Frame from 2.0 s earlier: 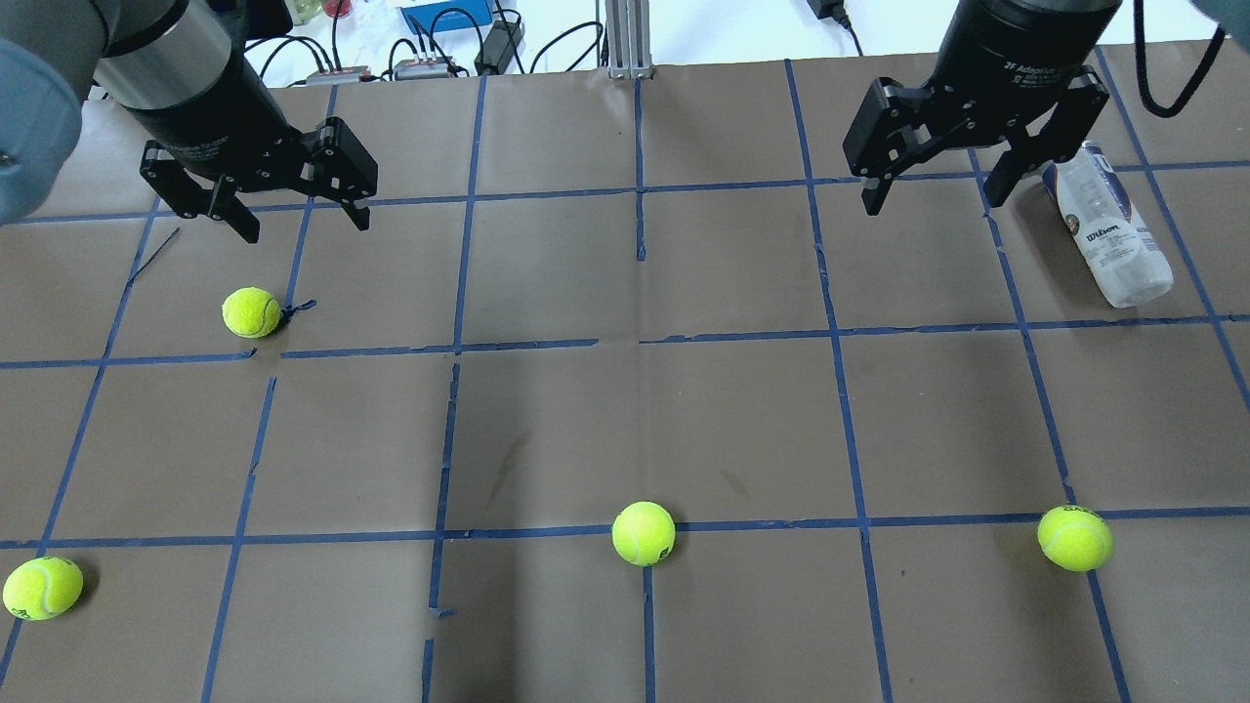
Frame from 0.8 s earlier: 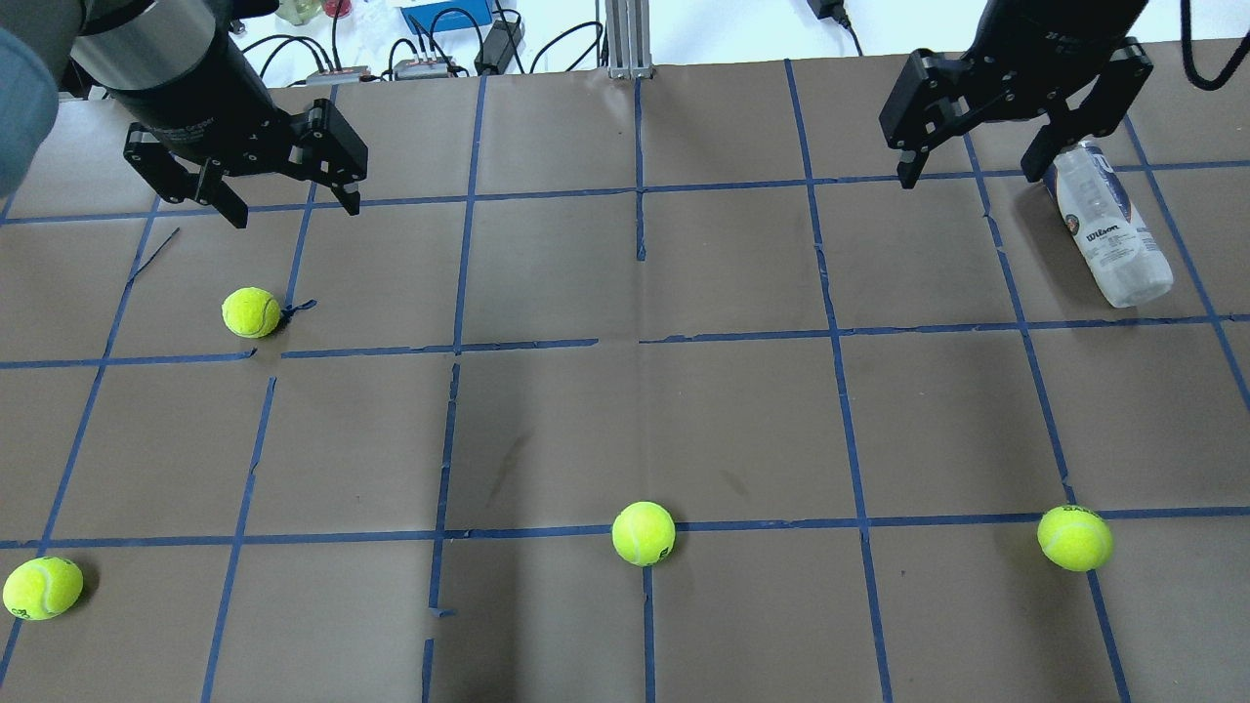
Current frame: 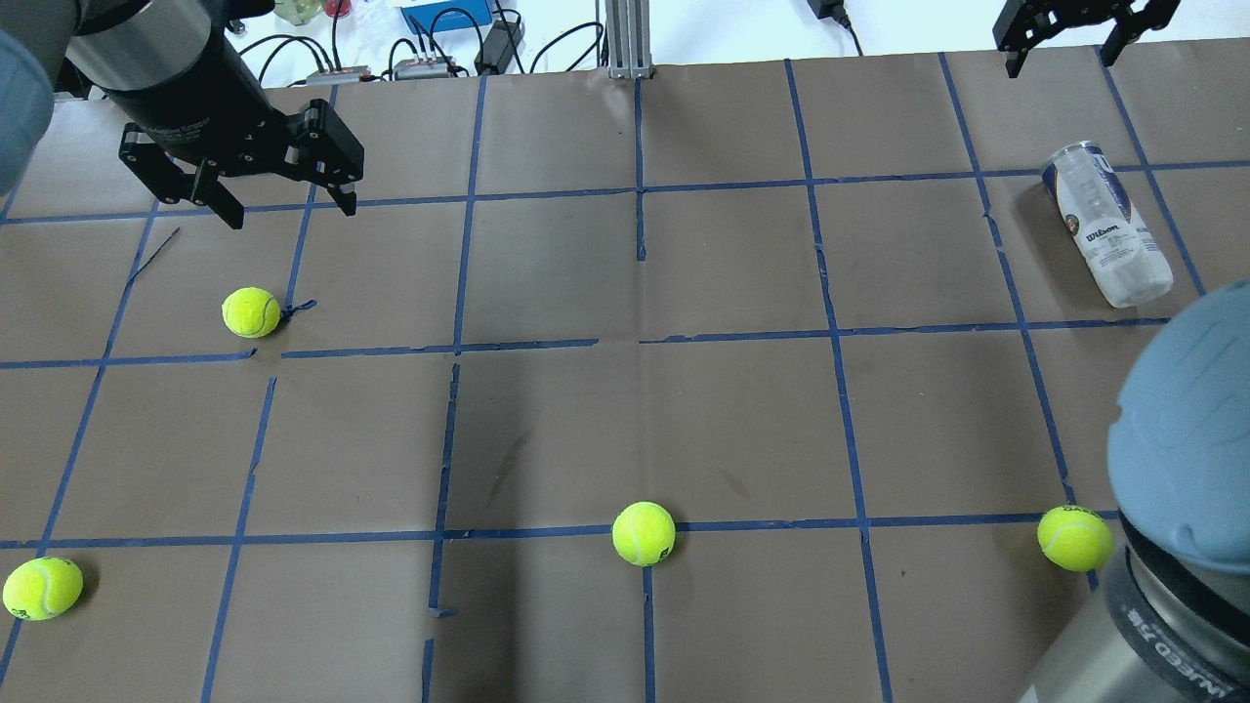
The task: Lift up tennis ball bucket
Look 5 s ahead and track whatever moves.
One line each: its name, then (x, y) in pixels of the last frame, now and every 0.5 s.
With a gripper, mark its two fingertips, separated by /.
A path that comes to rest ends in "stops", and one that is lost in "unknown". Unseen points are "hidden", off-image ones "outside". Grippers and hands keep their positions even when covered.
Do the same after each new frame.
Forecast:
white tennis ball can: (1107, 225) (1107, 225) (1107, 225) (1110, 227) (1108, 227) (1058, 180) (881, 163) (793, 183) (726, 211) (697, 223) (697, 223)
robot's left gripper: (252, 223)/(354, 210) (252, 223)/(354, 210) (252, 223)/(354, 210) (251, 223)/(354, 210) (252, 223)/(354, 210) (252, 222)/(354, 209) (251, 222)/(354, 209) (251, 222)/(353, 209) (251, 222)/(353, 209) (291, 223)/(386, 206) (417, 192)/(487, 162)
robot's right gripper: (1018, 69)/(1106, 58) (1031, 88)/(1107, 69) (1049, 132)/(1117, 114) (1054, 162)/(1120, 148) (1063, 168)/(1117, 156) (1040, 116)/(1076, 100) (872, 127)/(895, 100) (671, 196)/(681, 164) (624, 216)/(634, 177) (741, 177)/(767, 117) (880, 172)/(927, 119)

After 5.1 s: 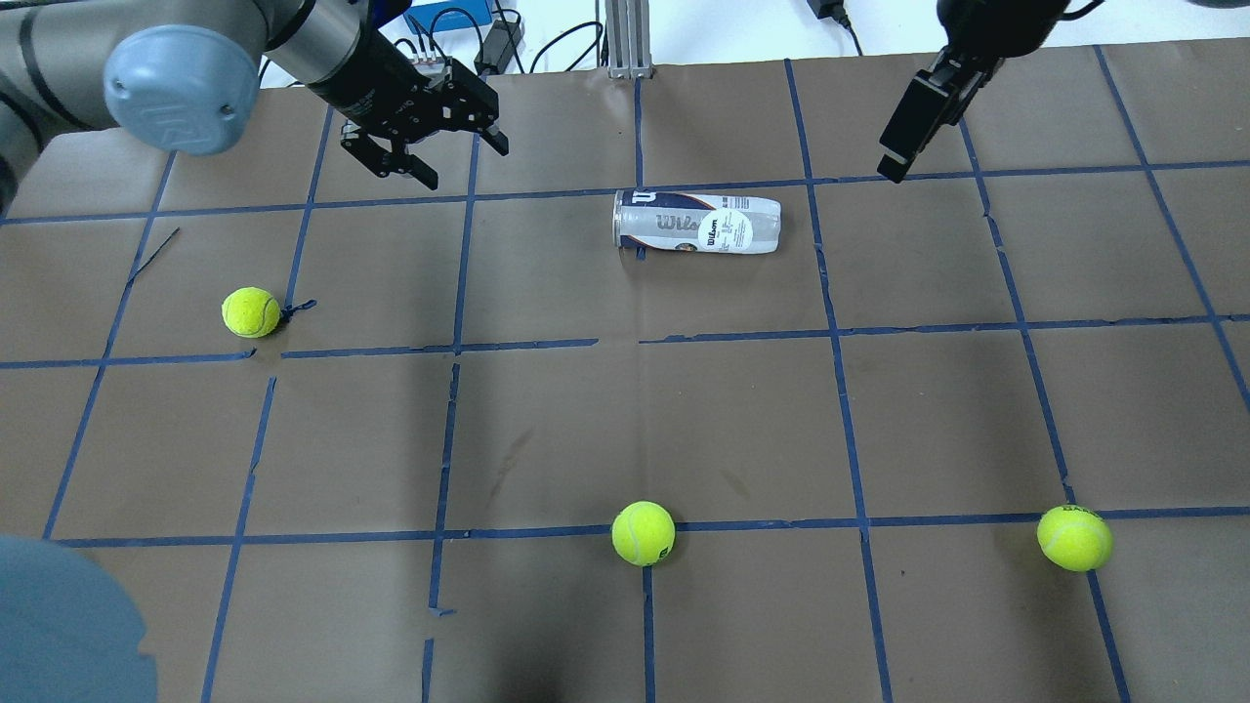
white tennis ball can: (697, 223) (697, 223) (697, 223) (697, 223) (697, 223) (701, 223) (702, 216) (694, 194) (647, 175) (588, 167) (536, 186)
robot's left gripper: (430, 188)/(497, 157) (517, 198)/(565, 165) (577, 211)/(612, 176) (609, 233)/(642, 198) (607, 206)/(640, 172) (613, 213)/(643, 182) (652, 220)/(664, 208) (666, 179)/(668, 177) (644, 141)/(646, 138) (593, 127)/(597, 126) (553, 162)/(558, 162)
robot's right gripper: (889, 175)/(941, 122) (936, 227)/(1012, 178) (958, 247)/(1047, 203) (911, 251)/(1013, 215) (883, 241)/(989, 211) (882, 240)/(987, 210) (883, 244)/(988, 214) (885, 245)/(990, 214) (887, 244)/(994, 216) (877, 219)/(993, 212) (869, 202)/(984, 198)

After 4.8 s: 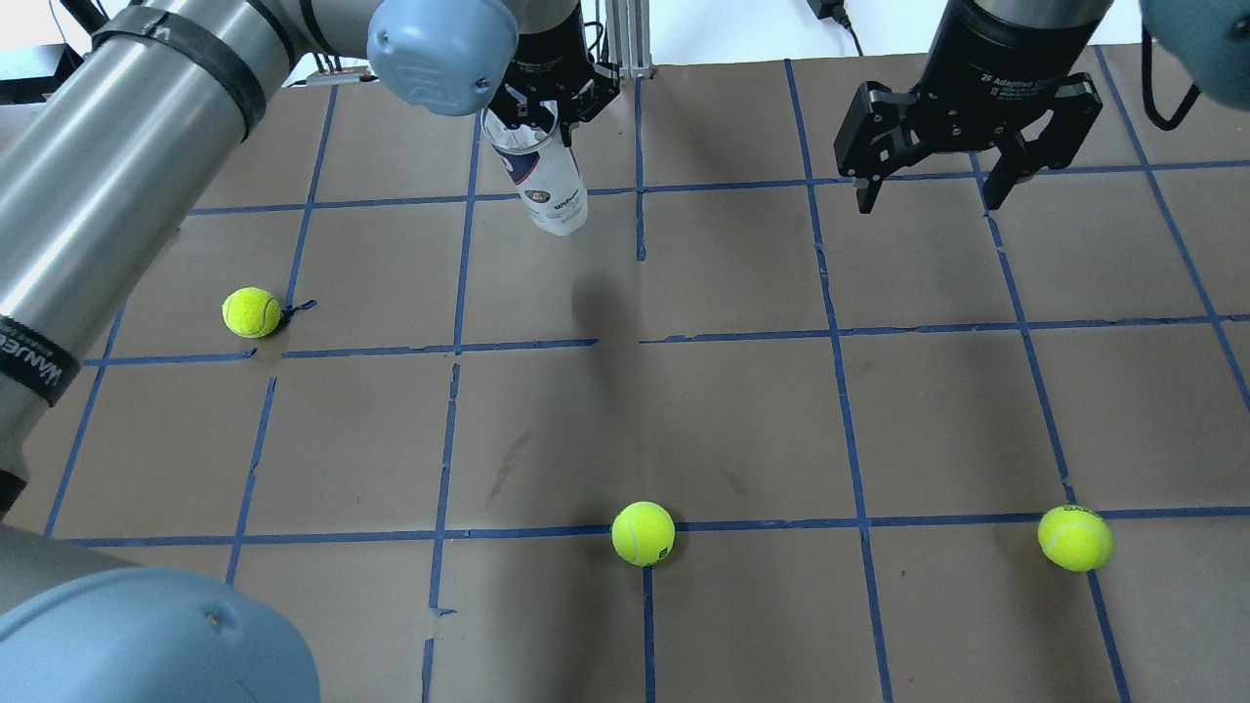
white tennis ball can: (537, 170) (535, 206) (545, 206) (548, 203) (540, 203) (527, 200) stops
robot's left gripper: (565, 137)/(570, 137) (553, 184)/(558, 185) (568, 183)/(572, 184) (573, 184)/(577, 185) (565, 186)/(583, 190) (530, 153)/(588, 164) (411, 135)/(500, 140) (340, 190)/(434, 190) (276, 228)/(379, 224) (270, 221)/(375, 212) (290, 224)/(392, 213)
robot's right gripper: (870, 204)/(985, 201) (870, 201)/(985, 197) (870, 201)/(985, 197) (869, 202)/(984, 198) (868, 200)/(983, 197) (868, 191)/(982, 188) (870, 191)/(984, 188) (867, 183)/(980, 181) (858, 178)/(969, 177) stops

